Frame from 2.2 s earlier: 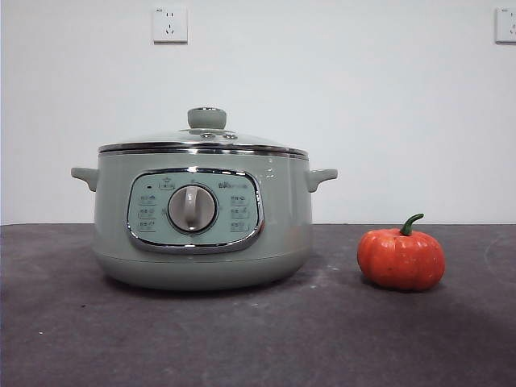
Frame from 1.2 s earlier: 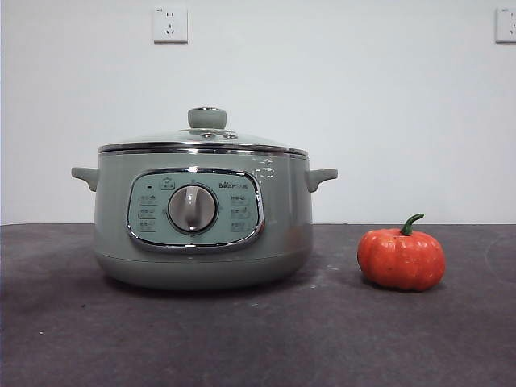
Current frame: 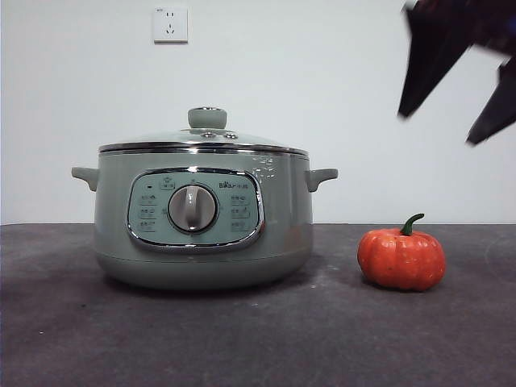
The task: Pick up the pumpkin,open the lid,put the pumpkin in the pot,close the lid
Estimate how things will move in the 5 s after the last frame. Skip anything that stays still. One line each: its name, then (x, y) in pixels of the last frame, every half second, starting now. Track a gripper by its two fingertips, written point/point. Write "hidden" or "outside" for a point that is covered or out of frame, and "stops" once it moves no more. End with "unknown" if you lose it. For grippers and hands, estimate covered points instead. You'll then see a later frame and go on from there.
orange toy pumpkin: (401, 257) (401, 257) (404, 233) (413, 183) (450, 38) (461, 22) (461, 22) (461, 22) (440, 25) (385, 34) (249, 87)
glass pot lid with knob: (204, 135) (204, 135) (204, 135) (204, 135) (204, 135) (204, 135) (204, 135) (204, 135) (180, 98) (123, 10) hidden
left gripper: outside outside outside outside (125, 52)/(159, 15) (186, 111)/(234, 90) (188, 128)/(232, 116) (190, 127)/(224, 121) (191, 127)/(225, 122) outside outside
right gripper: (402, 116)/(470, 143) (371, 225)/(438, 227) (369, 229)/(436, 224) (379, 185)/(447, 179) (413, 30)/(490, 43) (422, 10)/(502, 26) (422, 10)/(502, 26) (422, 10)/(502, 26) (402, 12)/(479, 31) (351, 19)/(421, 44) (214, 99)/(273, 117)

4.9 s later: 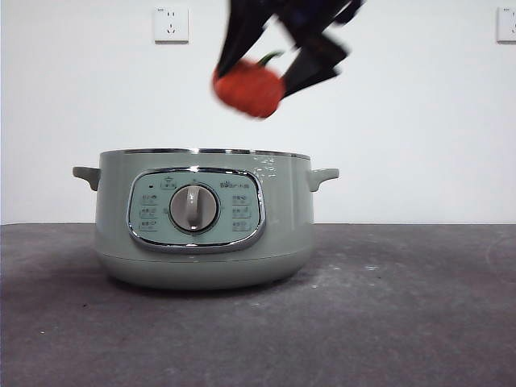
glass pot lid with knob: hidden hidden hidden (109, 0) (147, 40) (185, 101) (201, 127) (205, 132) (206, 134) stops
left gripper: outside outside outside outside (148, 14)/(189, 19) (173, 75)/(211, 75) (189, 111)/(224, 108) (193, 120)/(227, 116) (194, 123)/(228, 119) (193, 127)/(229, 121) (187, 125)/(231, 112)
right gripper: (218, 77)/(279, 98) (197, 186)/(252, 190) (187, 193)/(246, 199) outside outside outside outside outside outside outside outside

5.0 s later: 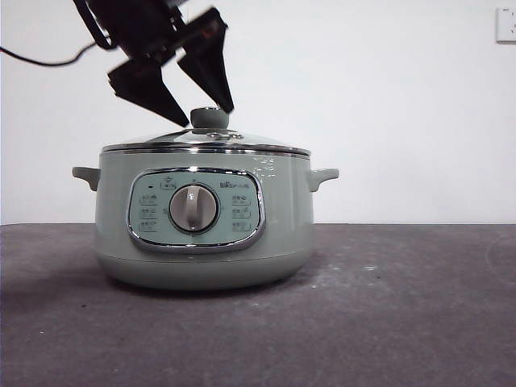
left gripper: (187, 125)/(231, 111) (105, 13)/(139, 0) outside outside outside outside outside outside outside outside outside

